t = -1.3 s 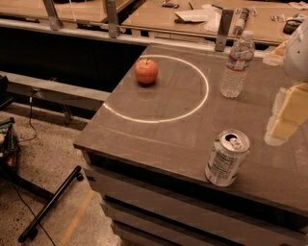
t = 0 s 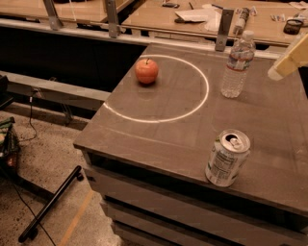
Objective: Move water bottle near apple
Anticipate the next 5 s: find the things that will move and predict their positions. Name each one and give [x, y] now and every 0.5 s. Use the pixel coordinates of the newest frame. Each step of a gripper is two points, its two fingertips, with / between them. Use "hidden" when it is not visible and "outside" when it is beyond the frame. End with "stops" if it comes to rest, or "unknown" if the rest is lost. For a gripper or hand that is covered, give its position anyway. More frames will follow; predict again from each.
clear plastic water bottle: [238, 65] [238, 65] [238, 65] [238, 65] [238, 65] [238, 65] [238, 65] [237, 65] [234, 64] [214, 61] [193, 58]
robot gripper: [272, 75]/[280, 56] [257, 66]/[265, 52] [249, 63]/[257, 50] [242, 65]/[249, 52] [227, 73]/[235, 55] [226, 73]/[234, 55] [223, 72]/[231, 54] [224, 65]/[230, 53] [224, 61]/[228, 52] [204, 57]/[209, 49] [184, 54]/[189, 46]

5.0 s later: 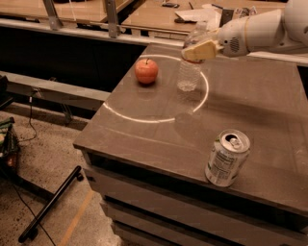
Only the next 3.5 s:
clear plastic water bottle: [193, 58] [183, 59] [179, 63] [174, 62] [175, 61] [177, 64] stops
robot gripper: [184, 54]/[189, 46] [174, 56]/[179, 47] [170, 60]/[175, 50] [164, 60]/[170, 49] [161, 61]/[169, 46] [164, 69]/[171, 48] [181, 68]/[188, 51] [197, 64]/[205, 53]

